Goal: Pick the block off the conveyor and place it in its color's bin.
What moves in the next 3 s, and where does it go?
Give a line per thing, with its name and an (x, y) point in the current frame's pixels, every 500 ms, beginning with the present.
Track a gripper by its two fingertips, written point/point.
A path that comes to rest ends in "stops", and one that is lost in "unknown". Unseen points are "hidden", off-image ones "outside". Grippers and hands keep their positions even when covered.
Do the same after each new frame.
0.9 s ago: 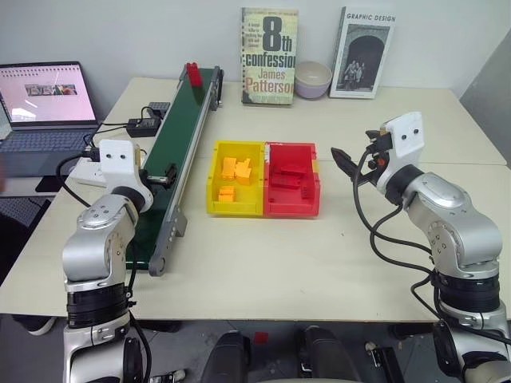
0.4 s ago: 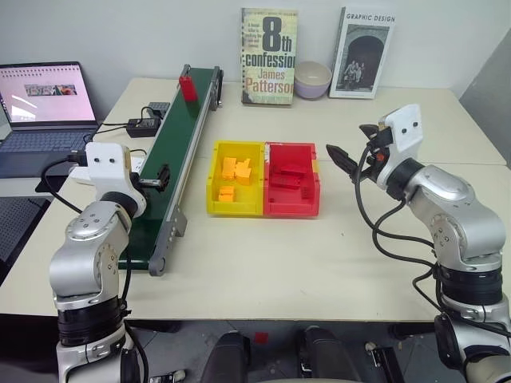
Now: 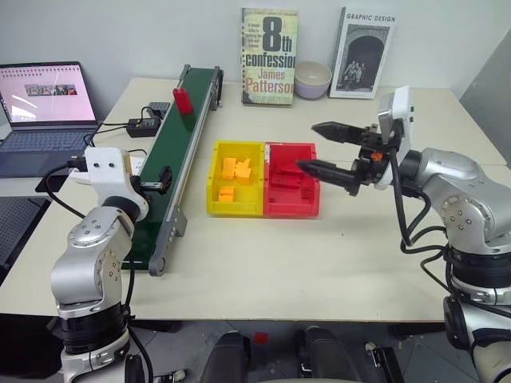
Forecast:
red block: (182, 101) (175, 118) (165, 140) (156, 166) (147, 181) (168, 177) (273, 147)
left gripper: (125, 168)/(168, 167) (125, 166)/(168, 165) (132, 168)/(173, 167) (139, 168)/(180, 168) (137, 181)/(161, 176) (164, 174)/(181, 172) (281, 140)/(290, 153)
right gripper: (295, 163)/(311, 128) (287, 177)/(299, 140) (283, 184)/(295, 143) (287, 184)/(299, 142) (289, 177)/(302, 137) (297, 177)/(314, 139) (324, 186)/(352, 157)

